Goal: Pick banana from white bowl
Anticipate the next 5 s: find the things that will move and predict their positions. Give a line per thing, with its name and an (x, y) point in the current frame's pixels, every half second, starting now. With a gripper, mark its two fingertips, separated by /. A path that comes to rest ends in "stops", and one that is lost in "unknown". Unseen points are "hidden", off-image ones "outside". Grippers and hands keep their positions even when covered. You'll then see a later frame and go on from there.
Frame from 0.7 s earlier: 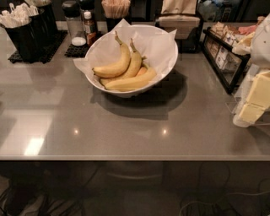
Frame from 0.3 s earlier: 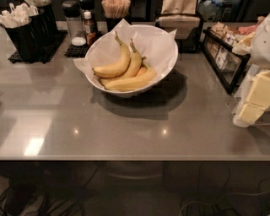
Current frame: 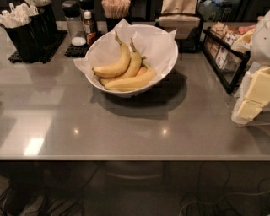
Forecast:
robot gripper: (232, 48)/(238, 121) (206, 32)/(219, 95) (189, 23)/(202, 77) (177, 18)/(188, 62) (158, 26)/(166, 54) (140, 38)/(145, 53) (130, 46)/(136, 62) (124, 56)/(131, 72) (125, 63)/(132, 80) (124, 68)/(131, 84) (125, 69)/(131, 86)

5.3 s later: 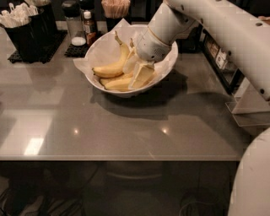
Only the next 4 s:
yellow banana: (132, 82) (131, 82) (130, 82) (133, 77) (136, 71) (147, 66) (158, 60) (170, 58) (182, 62)
robot gripper: (126, 72)/(132, 88) (126, 76)/(132, 90) (126, 79)/(131, 91) (129, 74)/(134, 86) (132, 68)/(137, 81) (142, 64)/(145, 78) (151, 59)/(153, 74) (161, 57)/(162, 74) (172, 60)/(171, 78)

